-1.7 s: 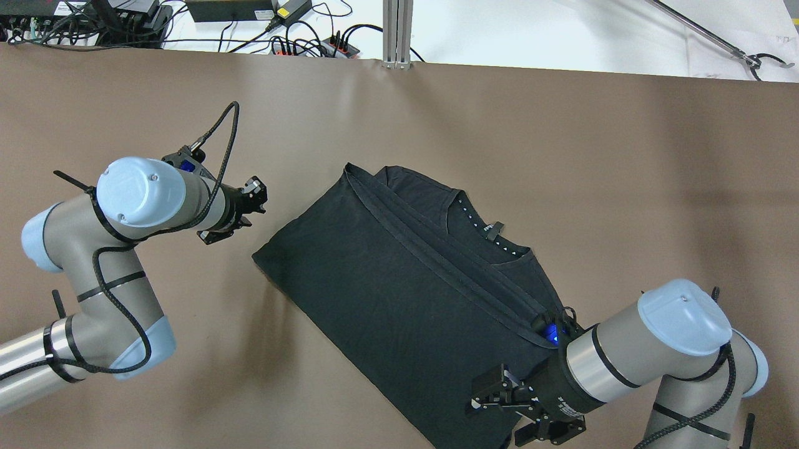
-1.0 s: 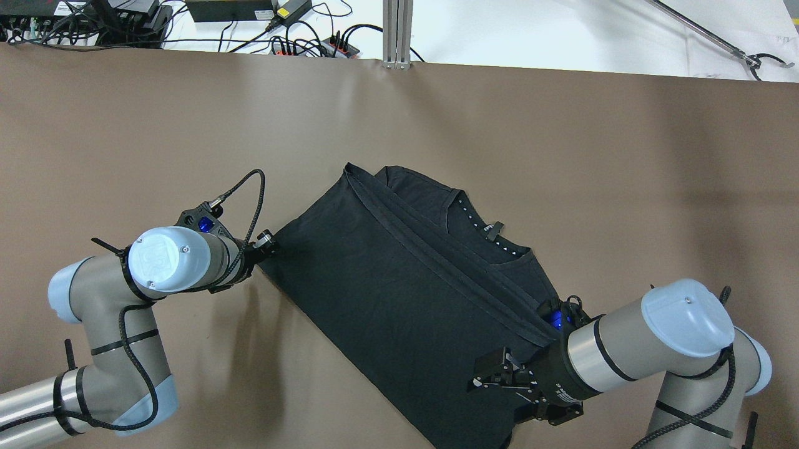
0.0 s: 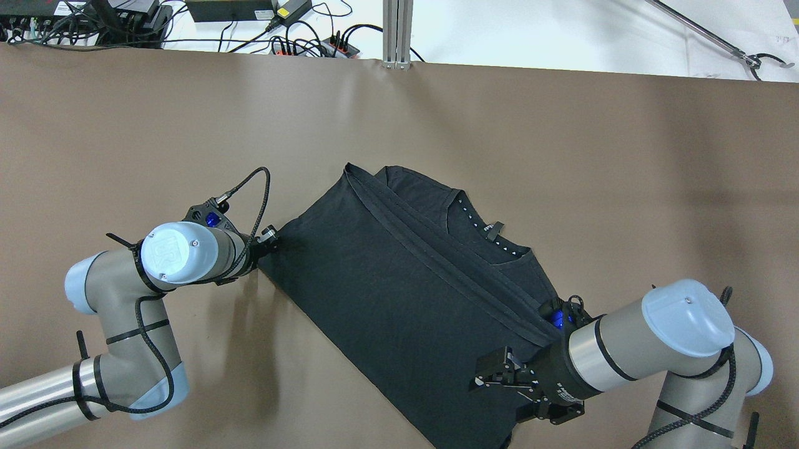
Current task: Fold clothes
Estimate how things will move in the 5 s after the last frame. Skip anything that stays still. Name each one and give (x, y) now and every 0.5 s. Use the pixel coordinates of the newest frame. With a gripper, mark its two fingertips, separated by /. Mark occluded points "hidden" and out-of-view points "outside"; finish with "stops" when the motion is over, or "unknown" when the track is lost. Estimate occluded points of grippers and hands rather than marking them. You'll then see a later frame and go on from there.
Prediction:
black T-shirt: (418, 298) (408, 289) (398, 280) (388, 272) (395, 254) (398, 242) stops
robot's left gripper: (255, 265)/(275, 249) (257, 246)/(261, 242) (243, 218)/(244, 217) (273, 155)/(275, 154) (322, 118)/(324, 118) (350, 93)/(351, 93) (336, 81)/(347, 78) (257, 99)/(293, 87) (242, 124)/(279, 112) (245, 135)/(282, 122) (248, 139)/(284, 127)
robot's right gripper: (471, 389)/(514, 416) (471, 388)/(514, 415) (473, 380)/(516, 408) (480, 342)/(520, 370) (486, 311)/(524, 337) (501, 302)/(537, 329) (501, 281)/(538, 306) (442, 273)/(484, 288) (405, 322)/(442, 324) (413, 346)/(432, 342) (422, 346)/(442, 337)

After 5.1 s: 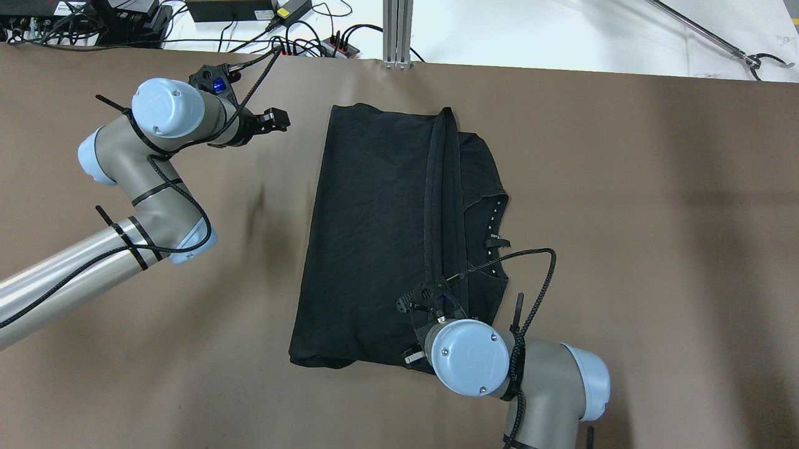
black T-shirt: (396, 241) (396, 241) (396, 241) (396, 241) (408, 266) (418, 287) stops
robot's right gripper: (425, 344)/(444, 335) (427, 348)/(443, 339) (433, 351)/(446, 343) (441, 345)/(442, 345) (481, 387)/(481, 387) (486, 411)/(488, 411) (473, 399)/(510, 389) (461, 357)/(506, 343) (463, 355)/(507, 342) (462, 357)/(505, 342) (469, 346)/(510, 328)

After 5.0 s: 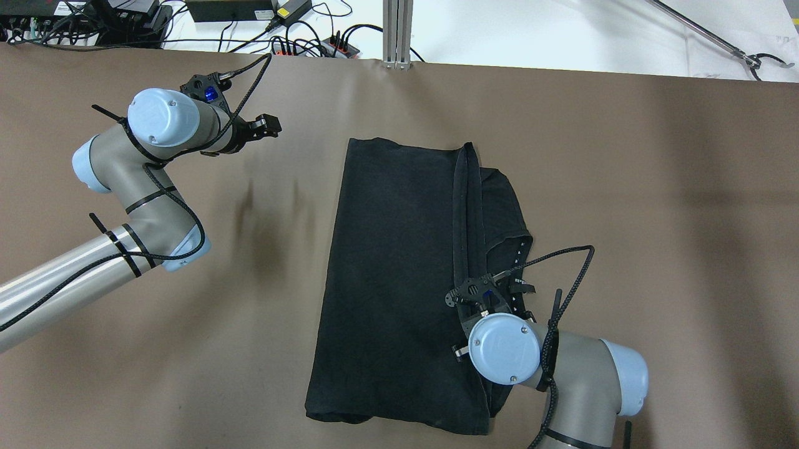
robot's left gripper: (239, 147)/(275, 134) (233, 148)/(269, 135) (231, 150)/(267, 136) (230, 151)/(266, 138) (229, 152)/(265, 138) (227, 152)/(263, 138) (225, 153)/(261, 139) stops
robot's right gripper: (469, 345)/(511, 327) (514, 345)/(555, 325) (492, 314)/(535, 296) (461, 300)/(503, 287) (451, 310)/(493, 298) (461, 316)/(502, 302) (478, 315)/(519, 299) (502, 315)/(542, 298) (502, 306)/(544, 290) (467, 272)/(508, 257) (475, 244)/(513, 230)

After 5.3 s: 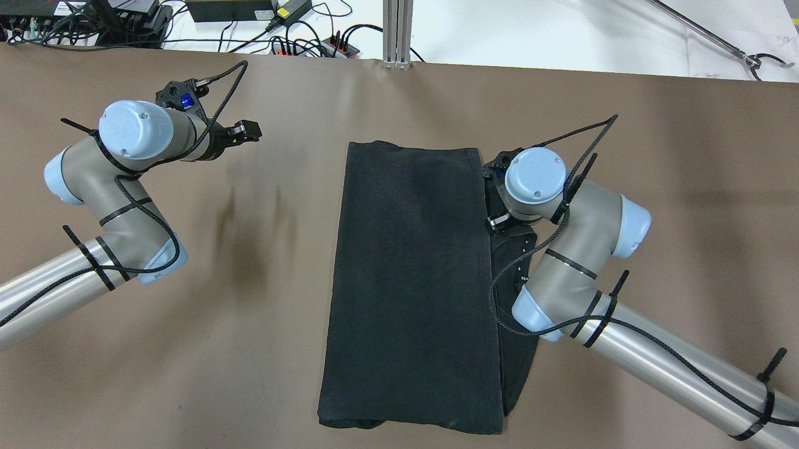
robot's left gripper: (220, 152)/(256, 138) (221, 150)/(257, 137) (228, 148)/(264, 134) (246, 156)/(281, 140) (250, 162)/(285, 145) (244, 166)/(280, 149) (237, 169)/(273, 152) (240, 173)/(275, 156) (241, 175)/(277, 158) (256, 186)/(291, 166) (284, 297)/(317, 272)
robot's right gripper: (501, 230)/(538, 213) (511, 220)/(548, 203) (478, 257)/(522, 264) (453, 332)/(490, 362) (466, 395)/(496, 424) (479, 405)/(505, 431) (488, 410)/(503, 425) (494, 411)/(507, 425) (493, 415)/(494, 416) (487, 418)/(488, 420) (484, 424)/(485, 425)

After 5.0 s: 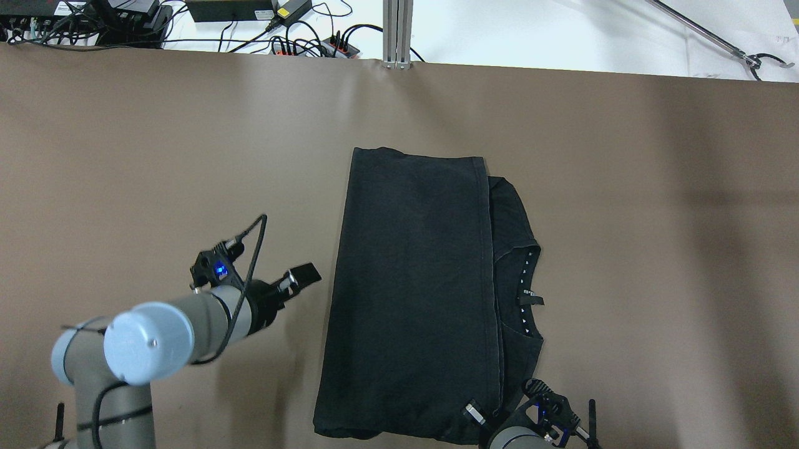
black T-shirt: (427, 298) (427, 298) (427, 298) (427, 298) (426, 291) (423, 275) (422, 256) (423, 235) (423, 216) stops
robot's left gripper: (285, 302)/(318, 276) (301, 386)/(331, 364) (307, 411)/(332, 393) (312, 412)/(332, 398) (325, 406)/(326, 405) (326, 390)/(327, 389) (309, 264)/(309, 263) (340, 169)/(341, 169) (332, 123)/(337, 119) (311, 113)/(341, 92) (353, 154)/(387, 133)
robot's right gripper: (484, 424)/(485, 425) (484, 422)/(485, 423) (485, 419)/(486, 420) (487, 419)/(489, 420) (488, 418)/(489, 419) (490, 390)/(492, 392) (490, 276)/(491, 277) (480, 204)/(481, 205) (487, 149)/(500, 159) (499, 120)/(535, 138) (503, 126)/(539, 143)

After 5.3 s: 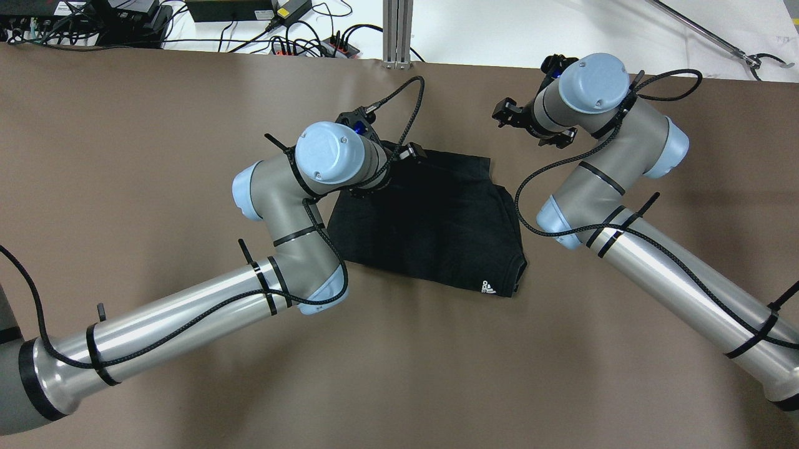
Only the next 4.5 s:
robot's left gripper: (381, 187)/(417, 166) (385, 201)/(420, 182) (362, 149)/(394, 129) (362, 100)/(393, 76) (406, 140)/(438, 113) (397, 175)/(430, 155) (404, 165)/(433, 147) (405, 198)/(428, 184) (387, 172)/(387, 172) (371, 142)/(371, 142)
robot's right gripper: (503, 125)/(539, 142) (502, 124)/(539, 141) (512, 131)/(549, 147) (525, 140)/(561, 156) (525, 141)/(561, 157) (522, 138)/(558, 154) (519, 135)/(555, 151) (518, 134)/(554, 151) (515, 136)/(551, 153) (513, 143)/(549, 160)

